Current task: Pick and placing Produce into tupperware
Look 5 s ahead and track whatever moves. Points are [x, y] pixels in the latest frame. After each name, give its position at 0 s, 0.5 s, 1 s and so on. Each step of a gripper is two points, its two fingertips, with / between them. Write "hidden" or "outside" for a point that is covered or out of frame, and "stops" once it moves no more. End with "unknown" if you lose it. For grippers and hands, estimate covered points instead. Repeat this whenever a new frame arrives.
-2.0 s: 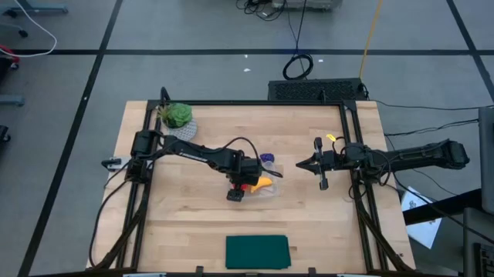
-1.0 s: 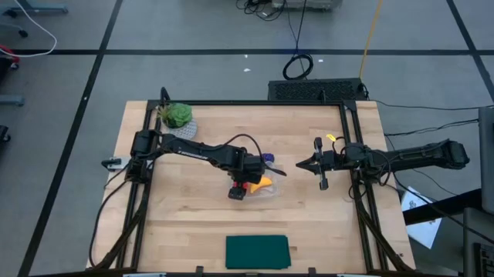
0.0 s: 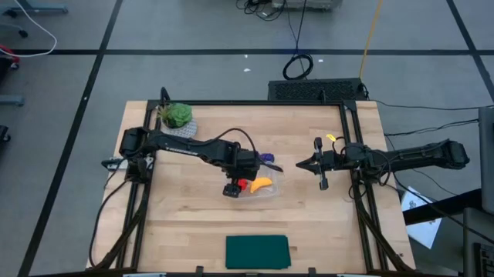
robot's left gripper: [246, 170]/[241, 187] [245, 172]/[241, 185] [244, 176]/[243, 179] [241, 174]/[241, 174] [238, 166]/[238, 166] [231, 158]/[231, 158] [220, 146]/[220, 146] [207, 140]/[207, 140] [203, 142]/[203, 142] [208, 146]/[208, 146] [202, 147]/[202, 147]

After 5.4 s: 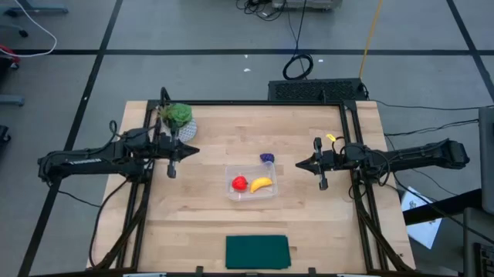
robot's left gripper: [200, 150]/[200, 150] [202, 151]/[202, 151] [200, 153]/[200, 153] [200, 157]/[200, 157] [203, 164]/[203, 164] stops

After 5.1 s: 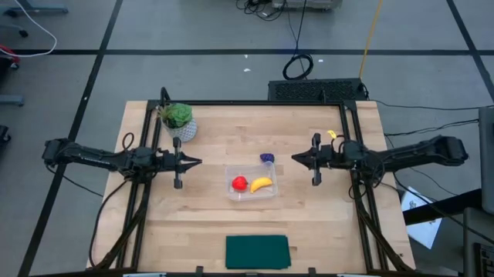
robot's right gripper: [292, 156]/[292, 156] [285, 155]/[285, 155] [282, 162]/[282, 162] [281, 158]/[281, 158] [277, 151]/[277, 151] [269, 144]/[269, 144] [267, 139]/[267, 139] [269, 137]/[270, 131] [271, 143]/[272, 128] [271, 148]/[270, 133] [277, 152]/[269, 138]

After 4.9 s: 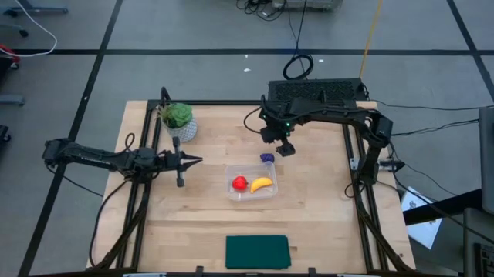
purple toy grapes: [267, 160] [267, 160] [267, 160] [267, 160] [267, 160] [267, 160] [267, 159] [267, 157] [264, 153] [262, 149] [260, 148]
robot's right gripper: [276, 152]/[270, 136] [273, 154]/[263, 140] [268, 155]/[264, 140] [268, 159]/[266, 144] [266, 158]/[267, 144] [268, 165]/[269, 151] [267, 164]/[269, 149] [268, 165]/[269, 152] [267, 161]/[267, 153] [264, 156]/[264, 147] [261, 156]/[261, 147]

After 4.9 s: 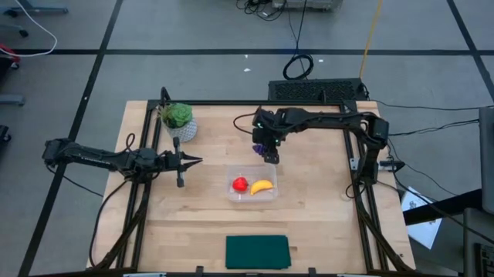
purple toy grapes: [261, 148] [256, 146] [259, 141] [266, 135] [280, 136] [287, 141] [293, 146] [298, 151] [301, 155] stops
robot's right gripper: [262, 156]/[262, 148] [257, 154]/[256, 144] [261, 148]/[259, 138] [267, 143]/[266, 133] [281, 144]/[279, 133] [290, 144]/[290, 133] [295, 149]/[295, 139] [296, 161]/[295, 150] [299, 161]/[298, 150] stops

